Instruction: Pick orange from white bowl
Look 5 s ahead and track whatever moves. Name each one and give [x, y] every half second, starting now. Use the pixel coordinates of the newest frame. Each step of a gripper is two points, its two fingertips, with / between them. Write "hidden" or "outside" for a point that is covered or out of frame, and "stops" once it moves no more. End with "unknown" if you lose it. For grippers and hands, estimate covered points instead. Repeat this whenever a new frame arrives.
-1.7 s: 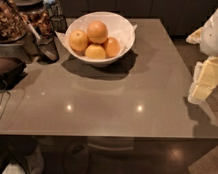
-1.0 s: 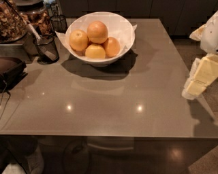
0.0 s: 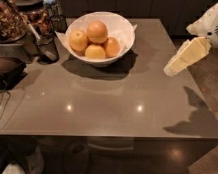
robot gripper: [167, 72]/[187, 29] [151, 66]/[174, 26] [142, 61]/[166, 24] [137, 59]/[161, 23] [124, 52]/[149, 19] [110, 47]/[134, 16] [103, 44]/[126, 15] [99, 42]/[120, 15] [96, 38]/[116, 14] [96, 36]/[116, 14] [97, 35]/[120, 14]

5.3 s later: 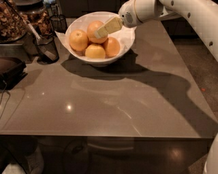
robot gripper: [96, 35]/[120, 14] [95, 36]/[118, 16] [93, 38]/[116, 17] [91, 39]/[113, 19] [90, 40]/[111, 20] [88, 41]/[109, 21] [87, 42]/[108, 21] [89, 39]/[104, 23] [90, 37]/[100, 24] [90, 37]/[100, 24] [90, 36]/[100, 23]

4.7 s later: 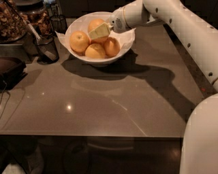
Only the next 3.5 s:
large orange: [98, 30] [98, 29] [95, 29] [97, 30] [98, 31] [100, 33] [104, 35] [110, 39]
robot gripper: [90, 36]/[100, 23] [90, 36]/[99, 22] [87, 36]/[97, 22] [88, 37]/[99, 23] [89, 38]/[100, 24] [90, 40]/[102, 25] [92, 42]/[106, 27] [96, 47]/[112, 31]

